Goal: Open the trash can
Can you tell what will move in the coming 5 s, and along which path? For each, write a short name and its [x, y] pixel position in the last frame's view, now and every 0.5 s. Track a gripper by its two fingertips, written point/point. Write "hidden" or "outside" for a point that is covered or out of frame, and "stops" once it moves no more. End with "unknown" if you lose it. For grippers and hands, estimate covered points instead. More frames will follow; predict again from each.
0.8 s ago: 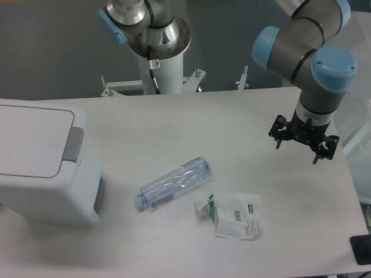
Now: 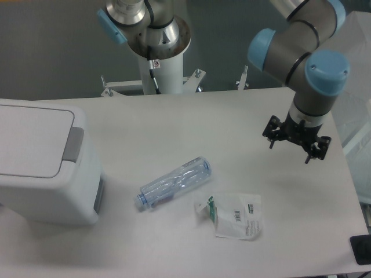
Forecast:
gripper: [308, 160]/[275, 146] [285, 148]/[251, 140] [239, 139]/[203, 130] [184, 146]/[145, 134] [141, 145]/[99, 130] [120, 157]/[77, 143] [119, 157]/[77, 143] [119, 159]/[78, 145] [120, 162]/[79, 147] [120, 162]/[78, 147] [167, 166]/[124, 156]

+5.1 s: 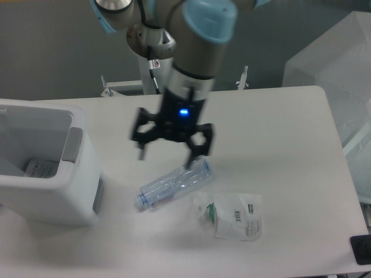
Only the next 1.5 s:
gripper: [178, 166]/[135, 157] [271, 155]/[232, 151] [295, 160]/[258, 149] [307, 155]/[271, 145]

